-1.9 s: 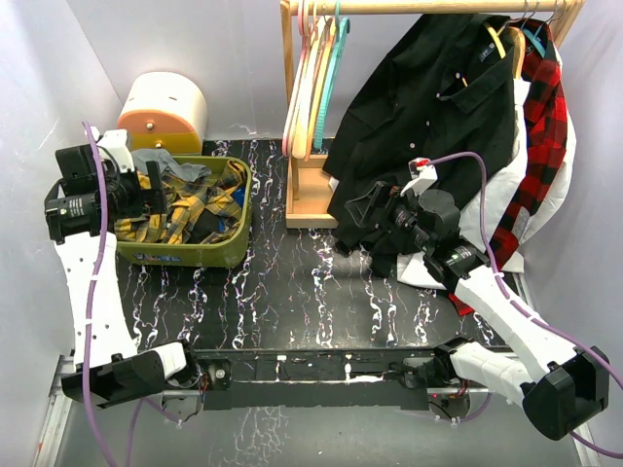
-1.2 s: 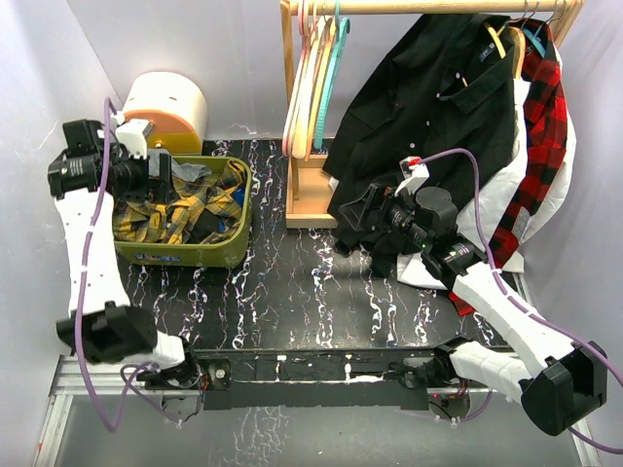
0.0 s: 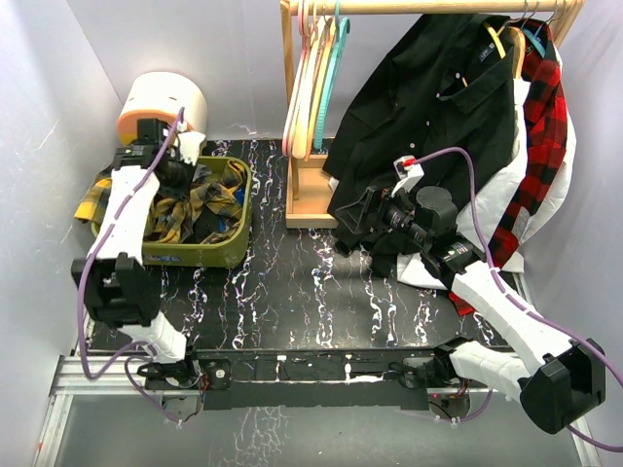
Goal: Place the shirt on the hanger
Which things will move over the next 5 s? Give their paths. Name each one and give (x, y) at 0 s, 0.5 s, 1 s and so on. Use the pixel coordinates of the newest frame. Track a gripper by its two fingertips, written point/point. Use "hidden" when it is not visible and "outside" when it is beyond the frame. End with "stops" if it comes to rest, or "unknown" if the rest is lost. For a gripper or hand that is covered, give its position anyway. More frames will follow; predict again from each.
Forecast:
yellow plaid shirt: (161, 202) (178, 202) (186, 206) (201, 228) (217, 244) (223, 251) (221, 244) (228, 244) (241, 227) (252, 226) (252, 225)
teal plastic hanger: (332, 74) (332, 74) (332, 74) (332, 74) (332, 74) (332, 74) (332, 73) (330, 68) (358, 68) (365, 73) (363, 73)
robot's left gripper: (189, 198)/(189, 198) (186, 171)/(186, 171) (190, 172)/(190, 173) (194, 182)/(219, 202) (202, 209)/(222, 224) (192, 195)/(215, 220) (65, 185)/(124, 187) (103, 223)/(151, 230) (150, 251)/(184, 260) (207, 246)/(228, 258) (206, 235)/(229, 246)
robot's right gripper: (337, 211)/(361, 205) (297, 228)/(316, 197) (240, 221)/(255, 185) (266, 193)/(266, 192) (319, 240)/(348, 221) (303, 251)/(320, 213) (217, 208)/(211, 165) (189, 227)/(185, 202) (243, 172)/(244, 171) (277, 181)/(297, 161) (309, 215)/(329, 183)

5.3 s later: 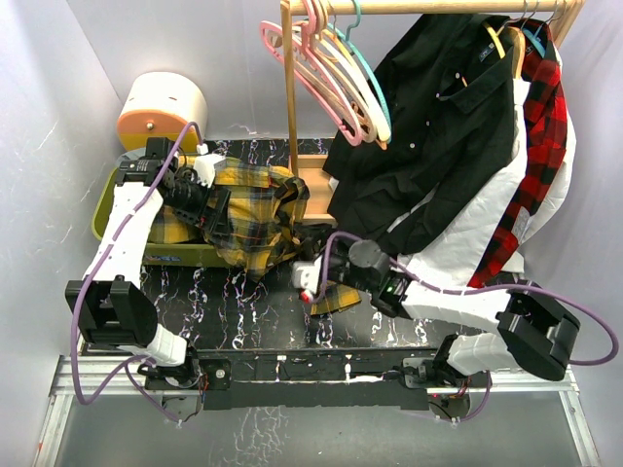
yellow plaid shirt: (251, 224) (251, 224) (245, 222) (235, 216) (230, 206) (262, 231) (268, 235) (270, 236) (266, 234) (262, 232) (262, 231)
robot's left gripper: (206, 221)/(229, 232) (206, 215)/(229, 227) (208, 216)/(227, 225) (206, 172)/(206, 172) (218, 117)/(218, 117) (316, 199)/(316, 199) (256, 195)/(277, 220) (234, 250)/(245, 281) (254, 278)/(254, 313) (289, 282)/(288, 317) (325, 276)/(324, 311)
robot's right gripper: (290, 260)/(294, 226) (273, 263)/(263, 239) (247, 252)/(247, 251) (228, 179)/(229, 177) (251, 115)/(252, 113) (330, 197)/(332, 196) (341, 224)/(371, 212) (334, 275)/(343, 239) (339, 296)/(332, 263) (334, 254)/(334, 253) (341, 249)/(341, 248)

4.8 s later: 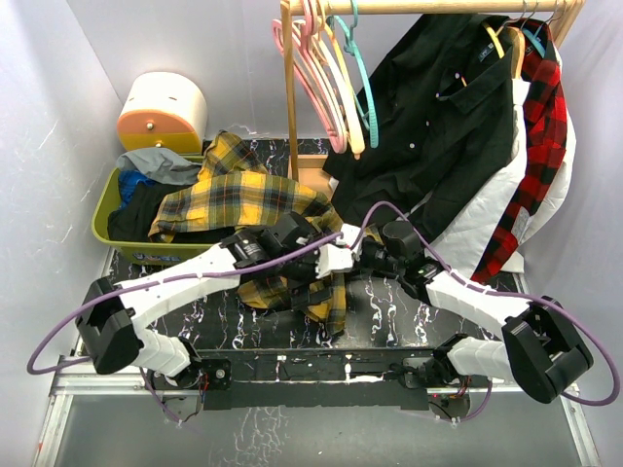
yellow plaid shirt: (262, 232) (263, 229) (264, 229) (280, 209) (298, 182) (321, 165) (313, 242) (308, 294) (303, 283) stops
robot's left gripper: (317, 269)/(320, 304) (318, 283)/(315, 316) (319, 291)/(319, 291) (308, 201)/(308, 201) (293, 127)/(293, 127) (302, 81)/(302, 81) (295, 147)/(295, 147) (283, 228)/(283, 228) (273, 191)/(295, 209) (265, 231)/(279, 253) (271, 270)/(284, 280)
robot's right gripper: (339, 253)/(339, 252) (342, 238)/(343, 237) (341, 235)/(341, 234) (360, 151)/(361, 150) (379, 65)/(380, 63) outside (381, 122)/(382, 122) (347, 235)/(348, 235) (348, 210)/(361, 206) (351, 205)/(376, 198) (374, 173)/(404, 165)

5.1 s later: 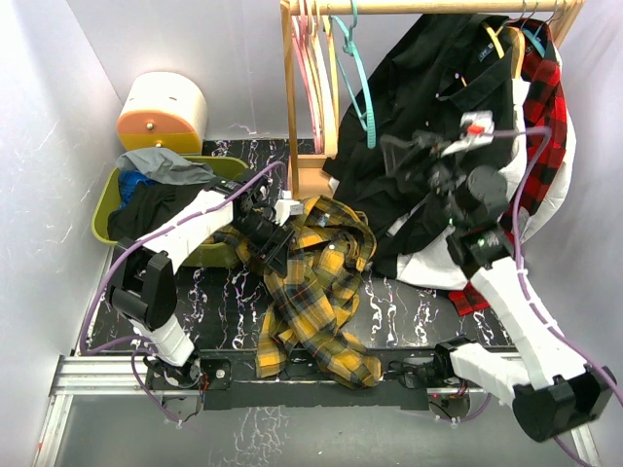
yellow plaid shirt: (301, 283) (304, 280) (297, 277) (286, 273) stops
teal plastic hanger: (356, 74) (349, 75) (349, 74) (347, 74) (353, 72) (366, 70) (388, 77) (412, 105) (422, 179) (414, 216) (395, 248)
robot's left gripper: (277, 269)/(285, 275) (281, 264)/(281, 264) (253, 253)/(253, 253) (226, 223)/(226, 223) (219, 185)/(220, 210) (217, 186)/(230, 220) (230, 225)/(251, 252) (262, 211)/(282, 228) (287, 200)/(306, 219) (300, 209)/(300, 209) (297, 189)/(297, 189)
robot's right gripper: (384, 139)/(414, 135) (365, 91)/(394, 89) (357, 89)/(384, 87) (341, 90)/(366, 89) (344, 85)/(362, 84) (367, 97)/(372, 97) (383, 89)/(384, 89) (419, 139)/(421, 139) (428, 211)/(429, 211) (423, 250)/(424, 250) (415, 289)/(416, 289)

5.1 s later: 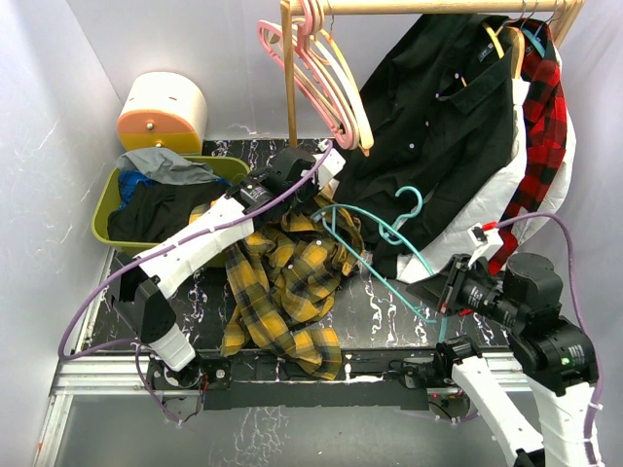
yellow plaid shirt: (281, 273) (283, 271) (284, 268) (282, 265) (279, 265) (277, 265) stops
teal plastic hanger: (390, 256) (376, 231) (357, 217) (338, 210) (328, 209) (322, 211) (317, 213) (314, 213) (311, 215) stops
robot's left gripper: (300, 193)/(300, 193) (310, 185)/(310, 185) (313, 176)/(313, 176) (314, 174)/(314, 174) (313, 194)/(313, 194) (250, 178)/(267, 206) (273, 181)/(276, 215) (281, 171)/(283, 206) (287, 162)/(286, 200) (293, 177)/(290, 206) (299, 202)/(297, 213)
robot's right gripper: (408, 286)/(408, 286) (389, 258)/(390, 258) (373, 248)/(373, 248) (362, 233)/(363, 233) (342, 229)/(343, 229) (339, 236)/(339, 235) (334, 235)/(335, 235) (334, 233)/(335, 233) (332, 237)/(332, 236) stops

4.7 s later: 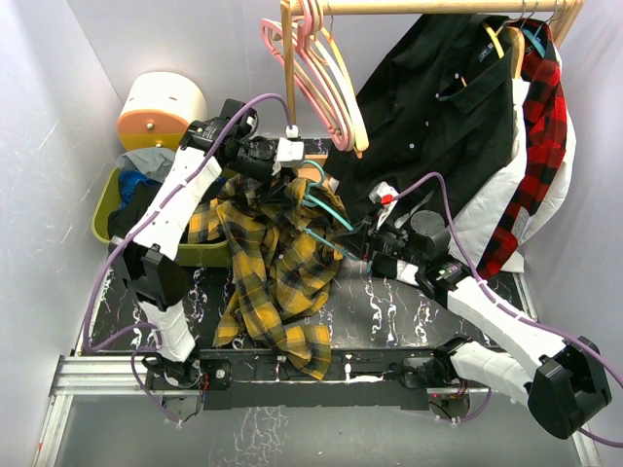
teal plastic hanger: (311, 215) (313, 220) (309, 211) (303, 222) (306, 215) (307, 217) (306, 222) (303, 225) (285, 203) (280, 198) (280, 197)
robot's left gripper: (298, 187)/(296, 204) (299, 203)/(297, 214) (294, 192)/(293, 205) (286, 211)/(285, 224) (275, 197)/(277, 225) (292, 195)/(292, 228) (292, 208)/(292, 214) (289, 214)/(289, 217) (257, 206)/(258, 209) (252, 204)/(252, 207) (252, 203)/(252, 206)
robot's right gripper: (333, 237)/(333, 236) (335, 238)/(335, 238) (342, 225)/(343, 223) (343, 232)/(344, 229) (343, 228)/(345, 226) (340, 231)/(342, 228) (341, 233)/(342, 230) (342, 231)/(344, 229) (351, 231)/(376, 205) (333, 251)/(350, 234) (325, 243)/(326, 242)

